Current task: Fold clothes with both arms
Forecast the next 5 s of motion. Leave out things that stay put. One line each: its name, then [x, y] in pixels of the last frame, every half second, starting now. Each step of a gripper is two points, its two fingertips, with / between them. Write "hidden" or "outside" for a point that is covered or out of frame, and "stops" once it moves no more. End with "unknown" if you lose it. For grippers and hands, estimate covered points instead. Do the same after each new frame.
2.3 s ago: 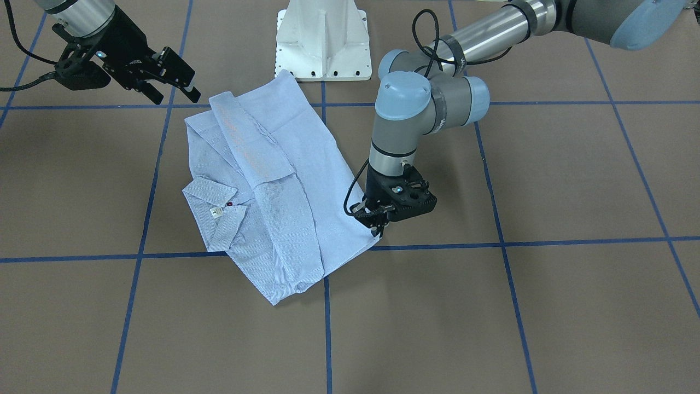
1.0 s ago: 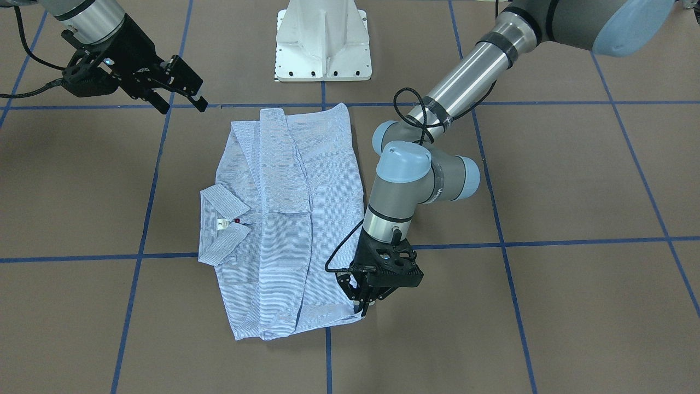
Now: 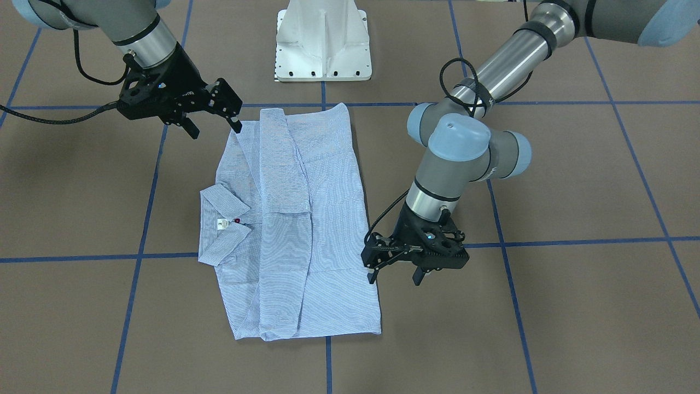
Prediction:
robot's left gripper: [413, 282]/[372, 279] [462, 239]/[422, 232] [472, 222]/[431, 216] [471, 222]/[431, 215] [470, 222]/[429, 215] [468, 222]/[428, 216] [466, 222]/[426, 216] stops
robot's right gripper: [239, 131]/[200, 136] [268, 146]/[225, 149] [300, 163]/[259, 166] [319, 188]/[280, 193] [329, 203]/[292, 207] [323, 208]/[286, 213] [315, 209]/[279, 214] [312, 210]/[276, 214] [309, 210]/[273, 215] [306, 211]/[269, 216] [293, 216]/[256, 221]

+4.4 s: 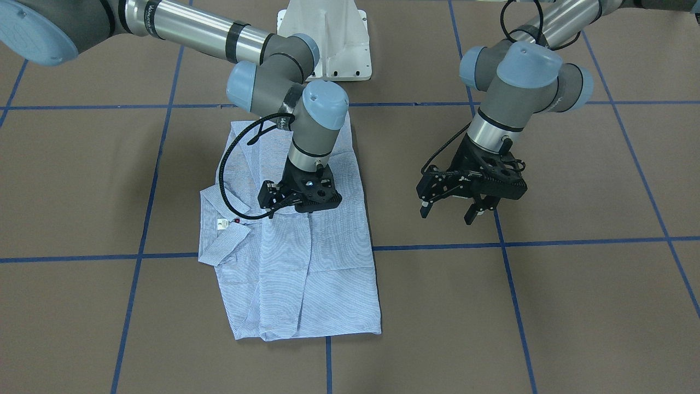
robot's right gripper: [307, 211]/[271, 216] [297, 215]/[260, 220] [287, 217]/[250, 223] [293, 215]/[256, 221] [294, 217]/[270, 222] [290, 217]/[277, 219] [294, 212]/[281, 215] [290, 212]/[287, 213] [279, 207]/[278, 207] [250, 210]/[249, 210] [231, 217]/[230, 217]

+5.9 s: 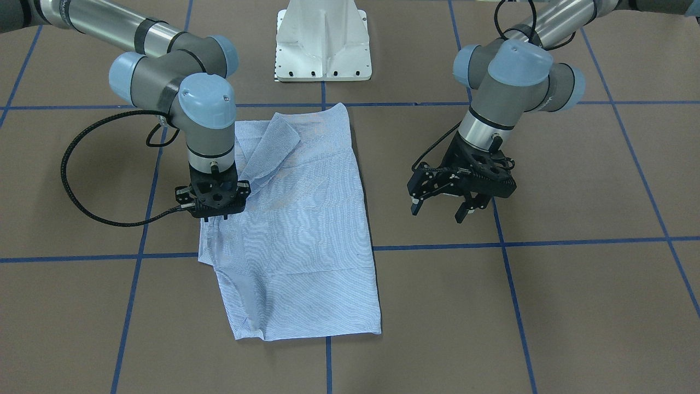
robot's right gripper: [224, 216]/[205, 219] [235, 211]/[193, 217] [256, 196]/[214, 200] [279, 174]/[241, 177] [288, 166]/[251, 169] [289, 163]/[253, 167] [298, 149]/[263, 155] [304, 135]/[270, 142] [299, 137]/[265, 143] [292, 139]/[258, 144] [291, 140]/[256, 145]

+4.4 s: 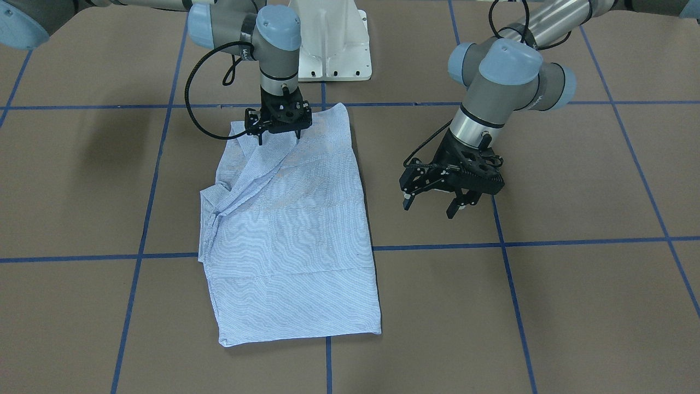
robot's right gripper: [294, 138]/[259, 144] [291, 140]/[256, 145] [285, 140]/[250, 144] [279, 136]/[245, 140] [288, 132]/[257, 137] [280, 135]/[276, 135] [281, 131]/[280, 132] [269, 124]/[268, 124] [259, 123]/[259, 123] [251, 122]/[250, 122] [242, 124]/[233, 124]

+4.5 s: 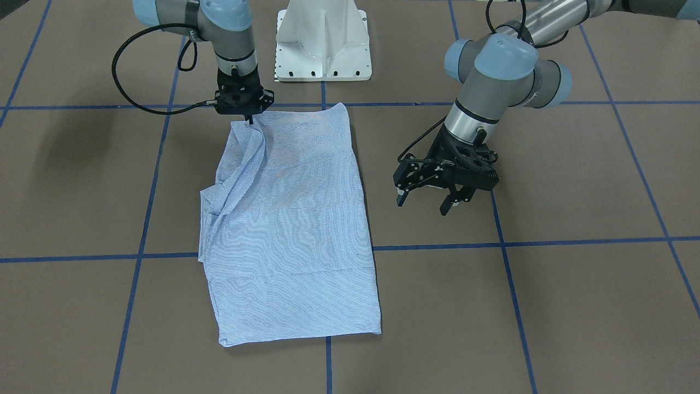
robot's left gripper: [440, 213]/[401, 204] [437, 212]/[397, 203] [437, 213]/[397, 204] [439, 213]/[399, 204] [436, 211]/[396, 201] [415, 182]/[378, 176] [376, 130]/[342, 127] [361, 116]/[332, 117] [356, 118]/[333, 120] [348, 117]/[330, 117] [346, 116]/[332, 117]
robot's right gripper: [251, 122]/[249, 122] [242, 124]/[232, 124] [239, 123]/[203, 119] [223, 122]/[188, 118] [226, 114]/[189, 112] [231, 106]/[194, 106] [236, 100]/[199, 102] stops

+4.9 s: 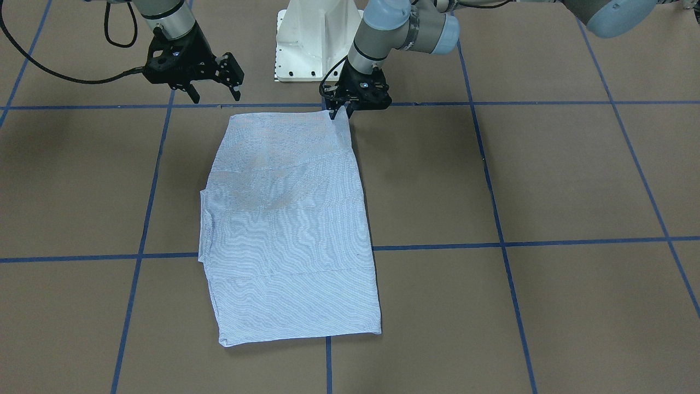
robot's right gripper: [237, 100]/[200, 102] [237, 100]/[200, 103] [237, 102]/[200, 103] [246, 111]/[211, 107] [259, 115]/[227, 107] [261, 121]/[230, 113] [257, 127]/[226, 118] [257, 129]/[226, 119] [257, 130]/[227, 120] [253, 132]/[228, 123] [250, 131]/[234, 126]

